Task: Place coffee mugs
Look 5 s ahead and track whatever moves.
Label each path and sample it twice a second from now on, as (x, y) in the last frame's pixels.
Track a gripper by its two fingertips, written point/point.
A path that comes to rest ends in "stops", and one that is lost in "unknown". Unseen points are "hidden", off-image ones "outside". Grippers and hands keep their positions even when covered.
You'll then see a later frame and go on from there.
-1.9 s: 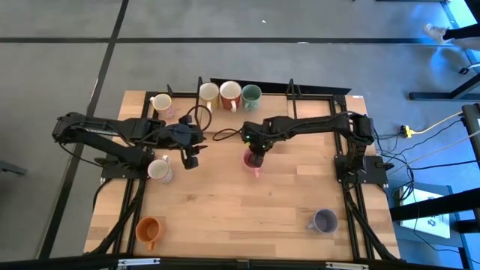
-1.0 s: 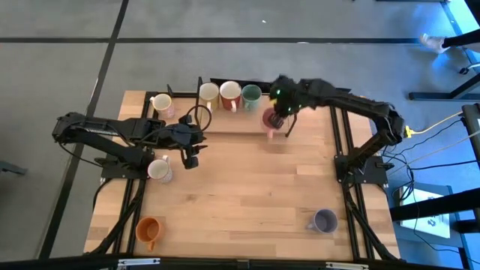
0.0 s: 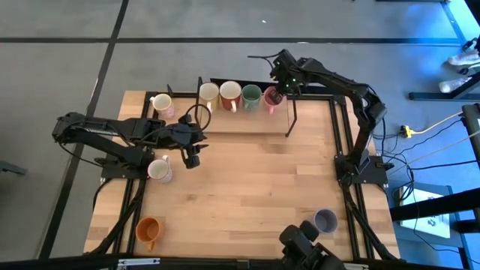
lavender mug: (323, 221) (323, 221) (323, 221) (323, 221) (323, 221) (323, 221) (323, 220) (323, 220) (303, 201) (280, 168) (272, 135)
robot's right gripper: (277, 91)/(277, 91) (276, 93)/(277, 92) (276, 93)/(280, 89) (274, 94)/(278, 88) (282, 152)/(284, 145) (311, 206)/(312, 199) (327, 215)/(330, 208) (325, 213)/(326, 212) (307, 197)/(307, 196) (284, 158)/(284, 158) (270, 122)/(270, 122)

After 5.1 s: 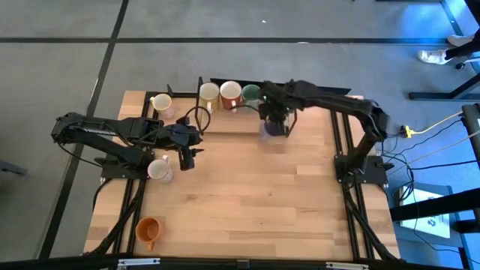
lavender mug: (271, 128) (278, 123) (277, 121) stops
robot's left gripper: (203, 141)/(204, 150) (203, 141)/(204, 150) (203, 140)/(204, 149) (203, 141)/(204, 150) (203, 141)/(204, 150) (203, 141)/(204, 150) (203, 141)/(204, 150) (203, 141)/(204, 150) (203, 141)/(204, 150) (200, 138)/(202, 147) (165, 166)/(171, 171)
robot's right gripper: (270, 118)/(270, 118) (274, 113)/(274, 113) (274, 111)/(273, 108) (274, 105)/(272, 99) (271, 118)/(274, 113) (266, 119)/(271, 115) (270, 120)/(270, 119) (273, 123)/(273, 123) (270, 123)/(272, 120) (259, 123)/(263, 115) (256, 144)/(258, 134)

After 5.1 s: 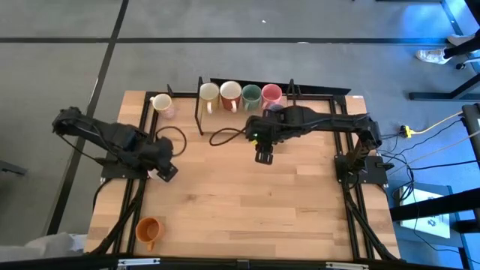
white mug: (160, 170) (163, 171) (178, 174) (194, 175) (211, 177) (210, 177) (209, 177) (209, 177) (208, 176) (211, 172) (230, 149)
robot's left gripper: (165, 168)/(171, 173) (164, 174)/(170, 179) (177, 180)/(177, 181) (193, 178)/(193, 179) (203, 179)/(200, 181) (201, 176)/(198, 181) (183, 161)/(182, 167) (178, 156)/(178, 162) stops
robot's right gripper: (257, 144)/(259, 134) (255, 145)/(257, 136) (256, 167)/(257, 157) (257, 171)/(259, 162) (261, 177)/(263, 169) (248, 180)/(250, 171) (230, 176)/(234, 168) (220, 190)/(225, 183) (214, 187)/(219, 179) (213, 185)/(214, 183) (236, 160)/(237, 159)

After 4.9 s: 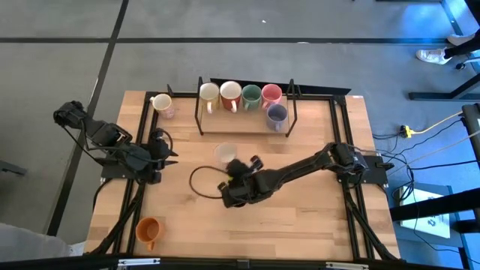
white mug: (227, 155) (244, 124) (247, 121) (250, 118) stops
robot's left gripper: (178, 156)/(178, 162) (179, 157)/(179, 162) (180, 157)/(180, 163) (180, 157)/(180, 162) (180, 157)/(180, 162) (181, 150)/(182, 156) (182, 139)/(184, 145) (177, 114)/(183, 120) (166, 106)/(173, 110) (166, 105)/(173, 109) (169, 110)/(170, 110)
robot's right gripper: (230, 166)/(232, 165) (243, 137)/(245, 136) (245, 129)/(247, 129) (246, 127)/(249, 127) (245, 128)/(252, 127) (246, 127)/(257, 125) (262, 133)/(272, 126) (288, 136)/(297, 128) stops

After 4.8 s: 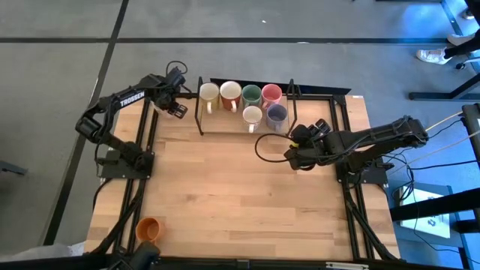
cream and pale pink mug: (163, 106) (161, 110) (165, 127) hidden hidden (220, 161) (220, 161) (220, 161) (220, 161) (222, 161) (225, 150)
robot's left gripper: (167, 108)/(172, 111) (169, 112)/(170, 112) (173, 133)/(174, 134) (191, 158)/(191, 158) (218, 166)/(218, 166) (223, 167)/(224, 171) (213, 149)/(212, 155) (212, 147)/(209, 152) (213, 148)/(210, 153) (213, 153)/(211, 158) (213, 155)/(214, 158)

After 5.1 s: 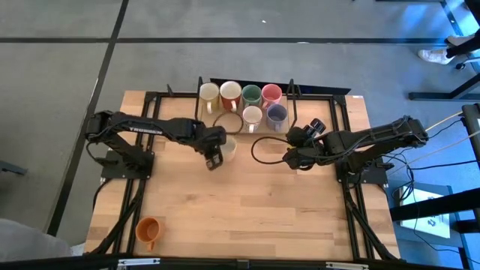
cream and pale pink mug: (226, 148) (228, 124) (232, 118) stops
orange mug: (149, 232) (149, 232) (149, 232) (149, 232) (149, 232) (149, 232) (149, 232) (149, 232) (149, 232) (149, 232) (158, 226)
robot's left gripper: (215, 150)/(217, 153) (219, 125)/(221, 127) (224, 124)/(228, 127) (227, 124)/(231, 127) (232, 127)/(236, 130) (231, 125)/(235, 128) (221, 142)/(223, 147) (176, 191)/(175, 198) (149, 213)/(149, 220) (152, 215)/(152, 221) (156, 218)/(155, 220)

